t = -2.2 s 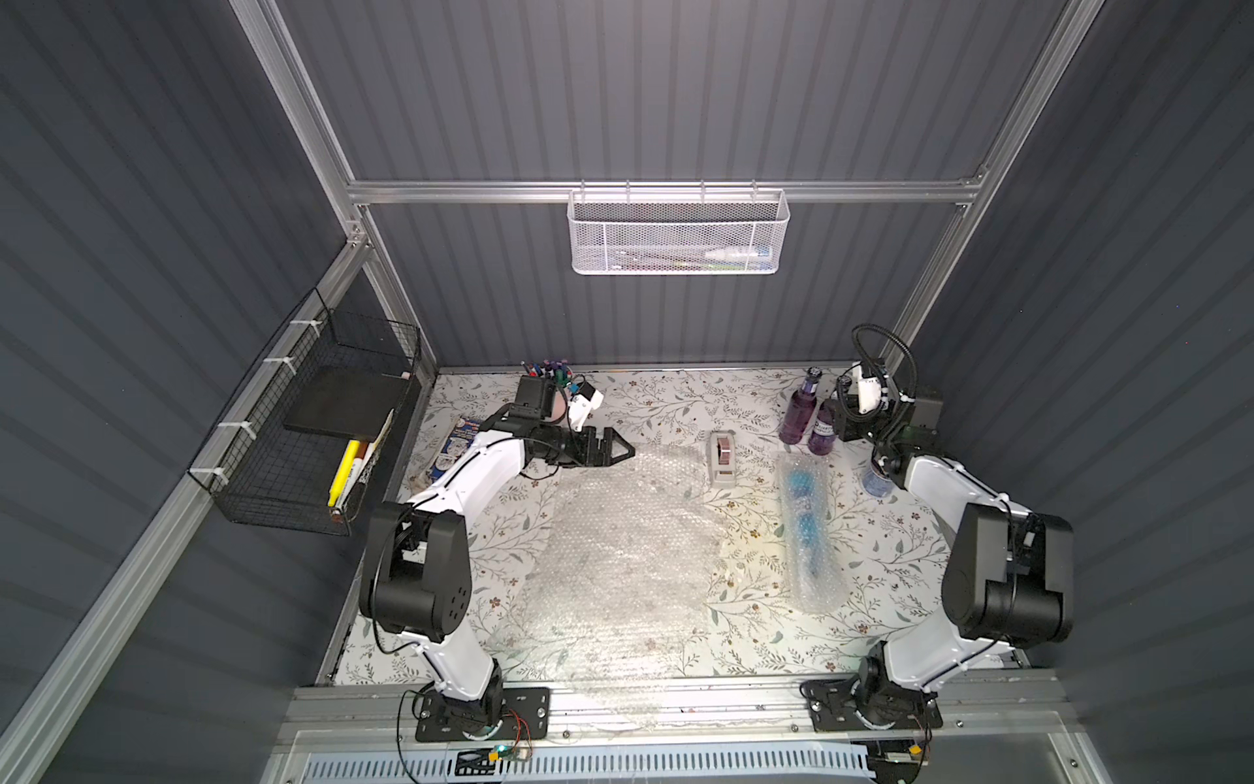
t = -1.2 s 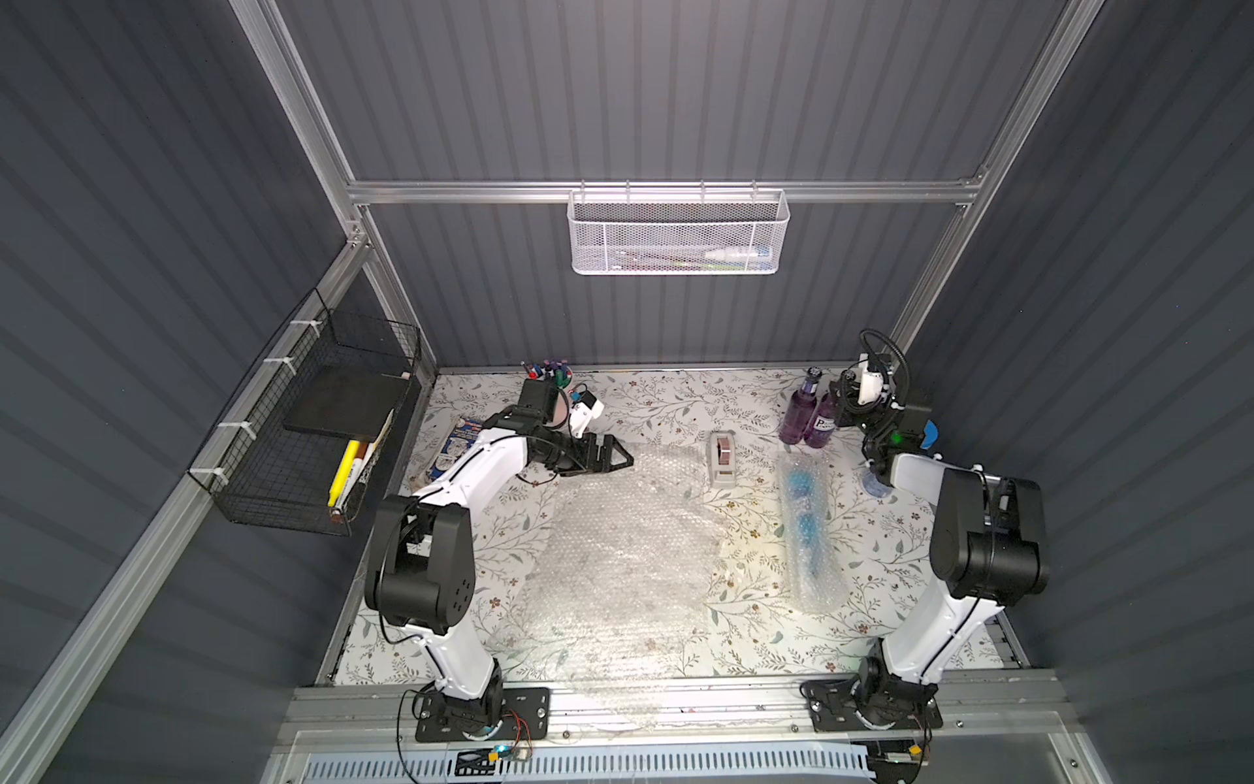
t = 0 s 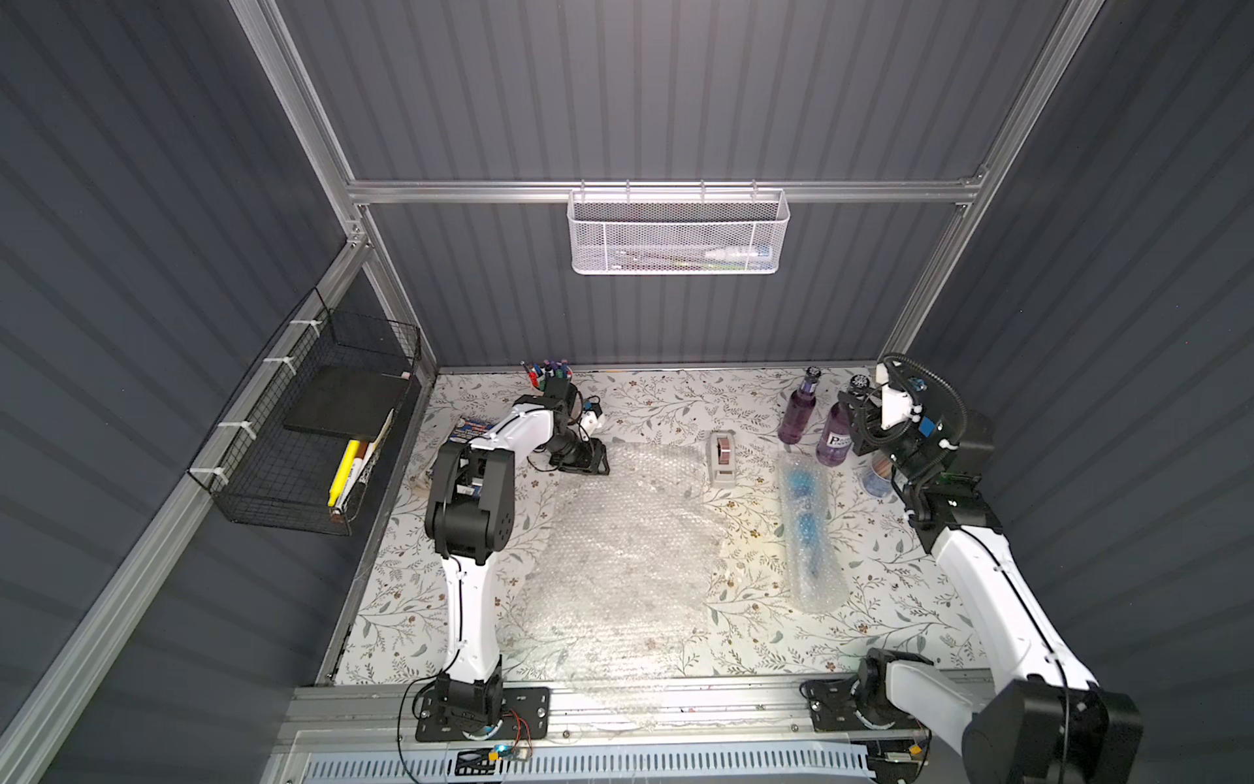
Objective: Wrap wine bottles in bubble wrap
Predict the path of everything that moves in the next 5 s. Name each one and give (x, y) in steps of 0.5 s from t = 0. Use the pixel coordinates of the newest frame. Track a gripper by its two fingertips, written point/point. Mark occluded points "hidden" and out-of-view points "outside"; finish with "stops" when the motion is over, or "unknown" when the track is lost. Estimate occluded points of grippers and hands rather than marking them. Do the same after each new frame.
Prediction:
purple glass bottle: (841, 425) (829, 449) (803, 461) (774, 470) (719, 501) (665, 532) (631, 547) (613, 550) (598, 553) stops
robot's left gripper: (588, 470)/(607, 472) (594, 470)/(600, 471) (604, 459)/(604, 459) (562, 452)/(563, 452) (545, 464)/(545, 464) (543, 464)/(543, 464) (539, 463)/(546, 461) (496, 445)/(527, 436) (502, 468)/(541, 457) (509, 491)/(551, 477) (525, 519)/(563, 502)
robot's right gripper: (841, 394)/(857, 388) (828, 421)/(843, 415) (818, 426)/(832, 419) (772, 439)/(783, 430) (703, 486)/(710, 472) (641, 537)/(642, 520) (582, 544)/(582, 527) (556, 561)/(555, 545) (550, 565)/(550, 539) (582, 558)/(581, 514) (658, 668)/(646, 626)

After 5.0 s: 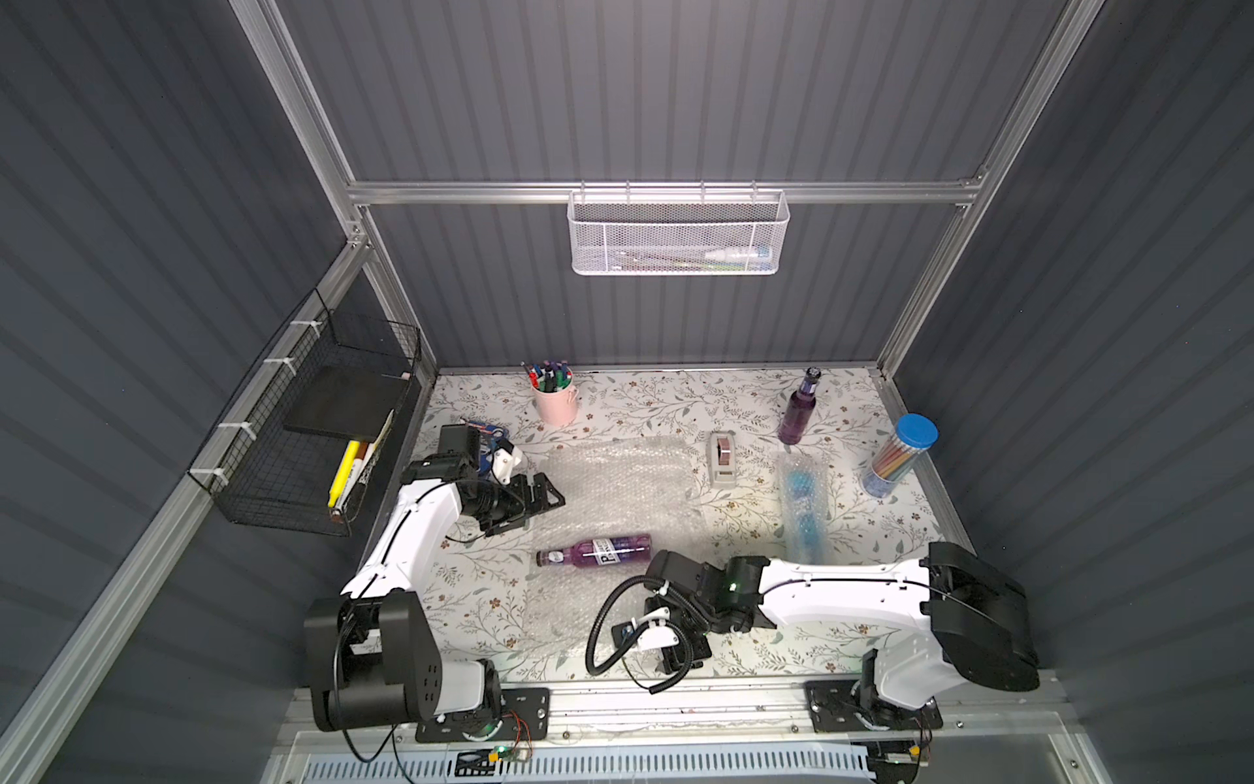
robot's left gripper: (525, 519)/(563, 502) (528, 524)/(565, 505) (526, 525)/(564, 506) (519, 511)/(560, 495) (548, 530)/(578, 516) (569, 524)/(588, 515) (570, 536)/(586, 529) (566, 539)/(583, 533) (565, 526)/(582, 521) (535, 490)/(568, 487) (517, 516)/(549, 534)
robot's right gripper: (658, 668)/(646, 626) (662, 656)/(655, 633) (656, 623)/(655, 622) (641, 544)/(641, 542) (648, 528)/(649, 527) (646, 529)/(651, 517) (642, 524)/(652, 494) (615, 558)/(615, 519) (623, 578)/(618, 541) (618, 577)/(616, 551) (622, 581)/(621, 562)

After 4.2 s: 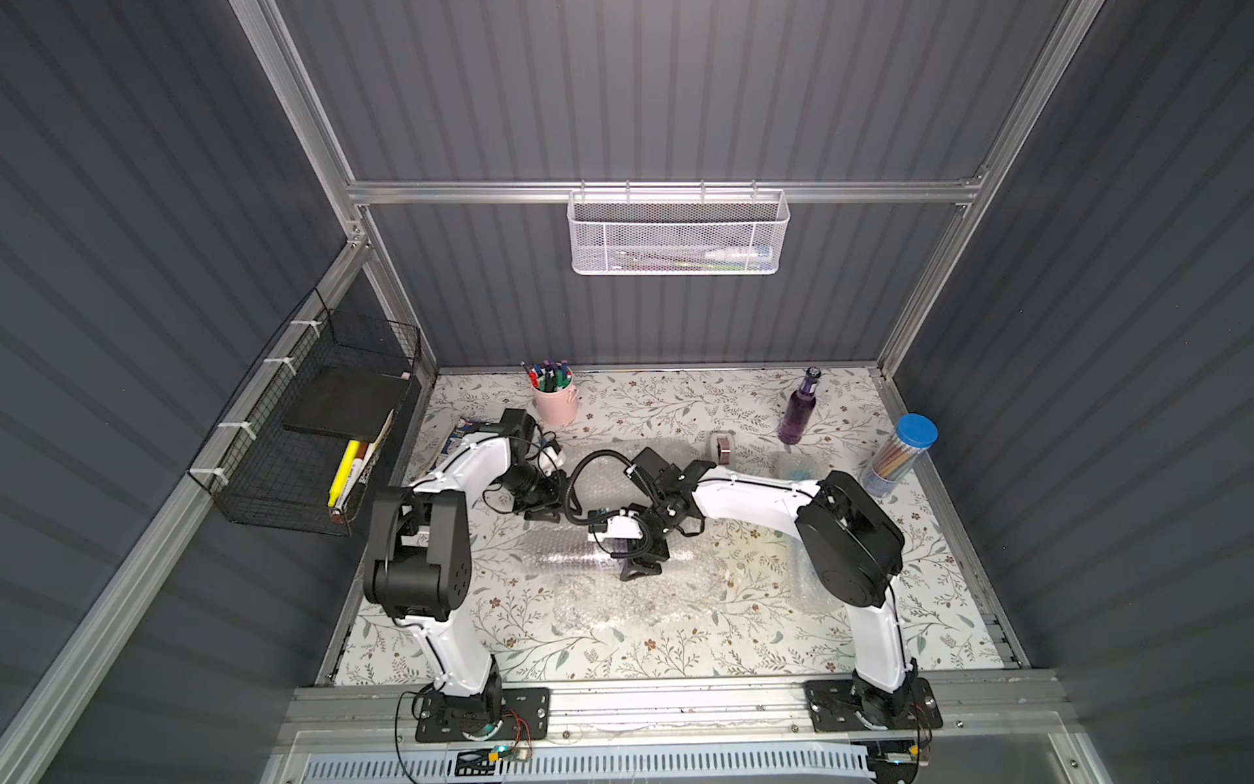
clear bubble wrap sheet: (621, 537) (623, 542) (626, 546) (628, 551) (632, 556) (637, 559) (639, 557) (639, 557) (638, 562) (633, 570) (633, 576)
robot's left gripper: (559, 517)/(579, 512) (525, 495)/(561, 499) (537, 526)/(564, 564) (593, 550)/(591, 604) (607, 544)/(603, 582) (611, 552)/(609, 580) (613, 556)/(616, 582) (621, 559)/(626, 574) (624, 566)/(628, 578) (613, 532)/(620, 566) (574, 545)/(589, 596)
robot's right gripper: (622, 580)/(617, 543) (618, 580)/(617, 557) (624, 580)/(623, 564) (625, 578)/(624, 565) (626, 577)/(625, 566) (631, 573)/(630, 555) (672, 562)/(673, 534) (672, 595)/(666, 549) (653, 572)/(645, 536) (653, 583)/(647, 555) (641, 586)/(637, 563)

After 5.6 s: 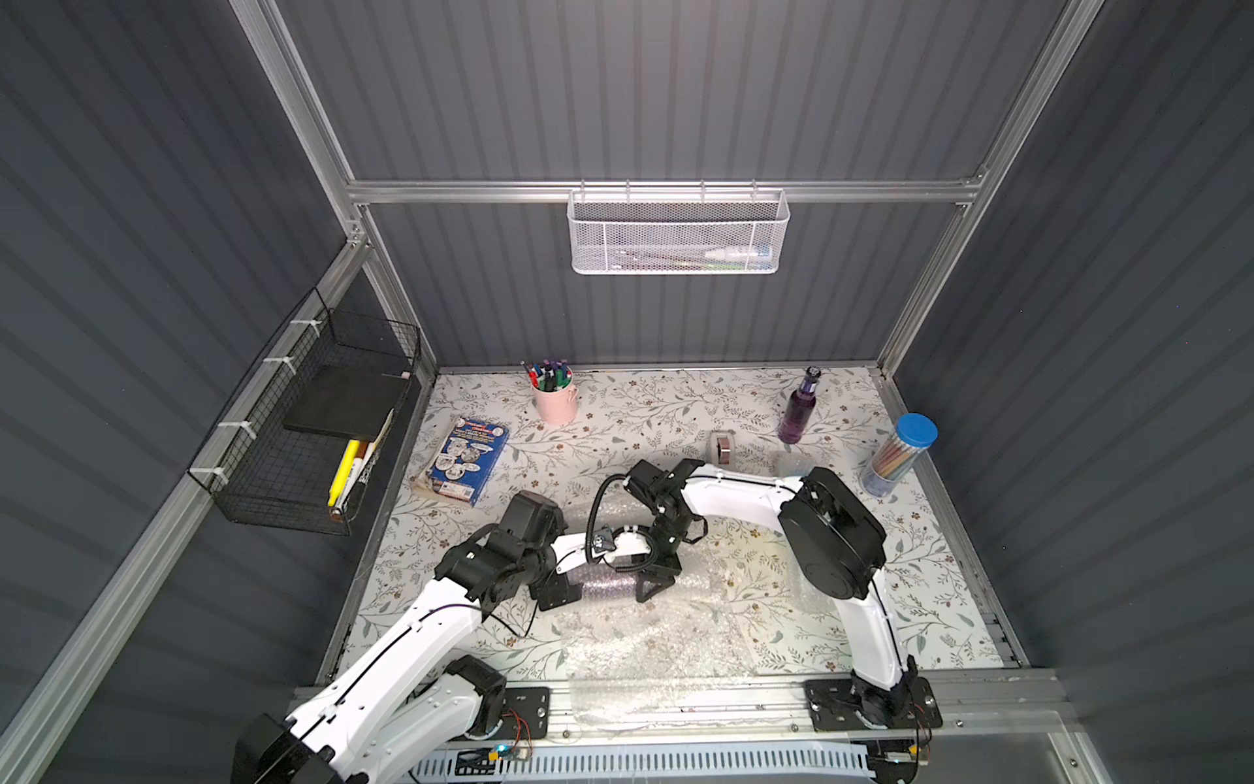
purple glass bottle: (609, 584) (604, 590) (604, 588) (610, 583) (613, 580) (615, 586) (617, 604) (614, 604) (612, 604) (603, 607) (598, 611)
clear bubble wrap sheet: (631, 588) (629, 594) (629, 594) (633, 592) (635, 592) (637, 598) (641, 613) (641, 615) (641, 615) (634, 617) (630, 619)
robot's left gripper: (566, 532)/(579, 586) (556, 547)/(574, 601) (553, 554)/(572, 607) (558, 551)/(577, 600) (524, 546)/(551, 593) (557, 567)/(569, 622) (532, 546)/(568, 581) (545, 532)/(578, 540) (577, 547)/(597, 550) (579, 525)/(591, 528) (577, 519)/(593, 523)
robot's right gripper: (640, 599)/(636, 578) (638, 603)/(632, 582) (642, 604)/(636, 582) (656, 595)/(652, 571) (658, 590)/(655, 568) (655, 601)/(651, 580) (660, 615)/(655, 588) (654, 612)/(647, 584) (653, 608)/(646, 580) (646, 608)/(638, 579) (645, 619)/(638, 590)

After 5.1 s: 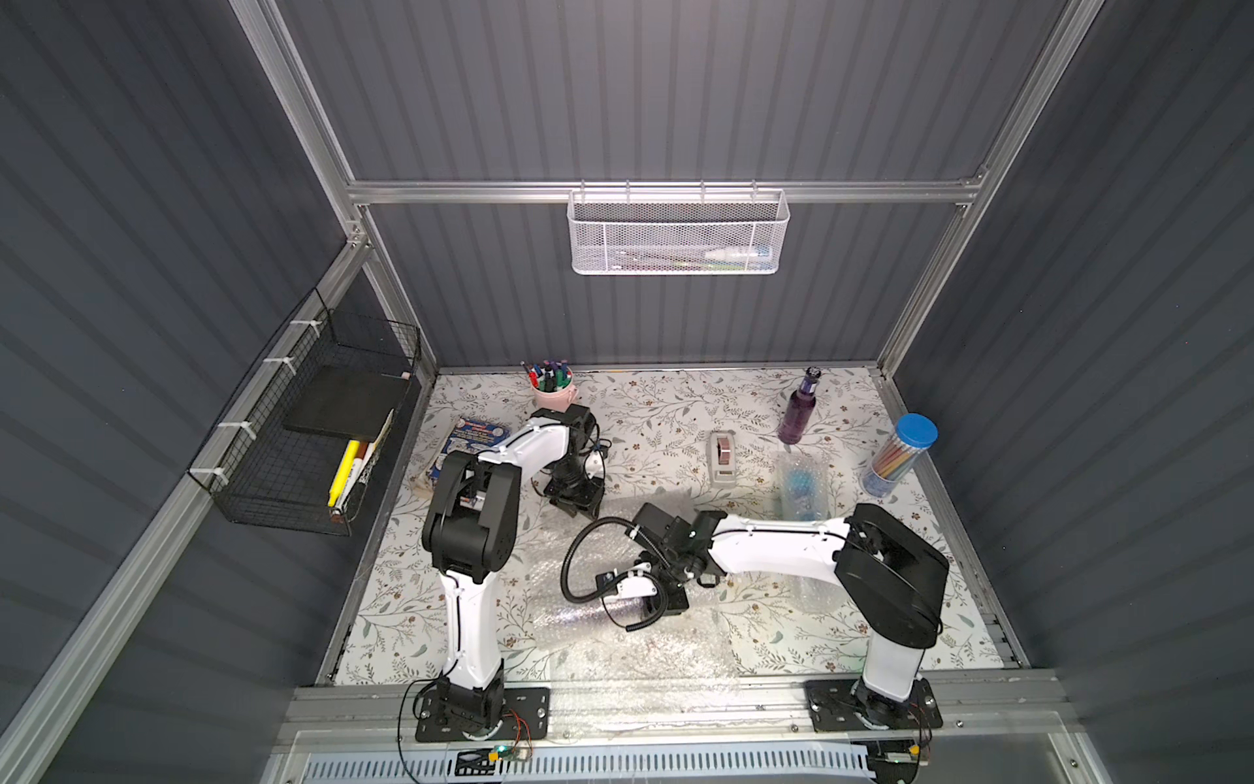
purple glass bottle: (598, 612) (597, 605) (596, 601) (599, 597) (607, 591) (613, 585) (618, 578) (619, 578) (617, 582) stops
robot's left gripper: (574, 513)/(594, 518) (528, 498)/(564, 510) (552, 563)/(571, 605) (602, 582)/(600, 633) (607, 573)/(605, 612) (613, 573)/(610, 604) (614, 570)/(617, 599) (624, 572)/(630, 591) (626, 577)/(633, 587) (620, 561)/(631, 584) (575, 510)/(598, 549)
robot's right gripper: (644, 619)/(638, 591) (641, 620)/(636, 596) (639, 616)/(636, 596) (639, 615)/(637, 597) (640, 610)/(639, 594) (645, 605)/(643, 581) (673, 587)/(672, 559) (683, 598)/(681, 553) (662, 584)/(655, 543) (654, 583)/(648, 554) (651, 593)/(647, 565)

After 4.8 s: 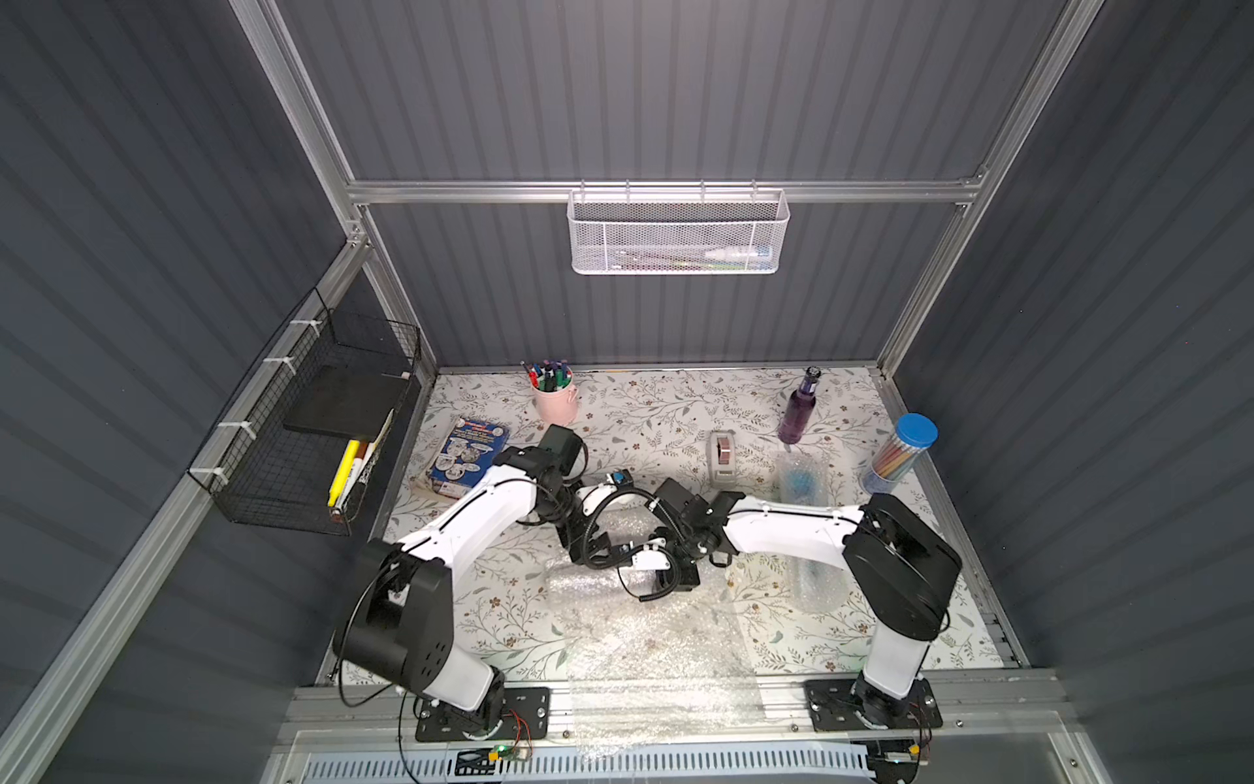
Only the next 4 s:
robot's left gripper: (592, 518)/(610, 558) (553, 498)/(584, 536) (555, 477)/(592, 508) (592, 468)/(632, 478) (679, 455)/(705, 453) (712, 455)/(728, 451) (725, 464)/(735, 460) (731, 462)/(733, 461) (736, 451)/(736, 451)
robot's right gripper: (655, 593)/(650, 564) (647, 600)/(643, 568) (659, 577)/(657, 539) (708, 485)/(733, 470) (742, 469)/(761, 472) (732, 459)/(743, 462) stops

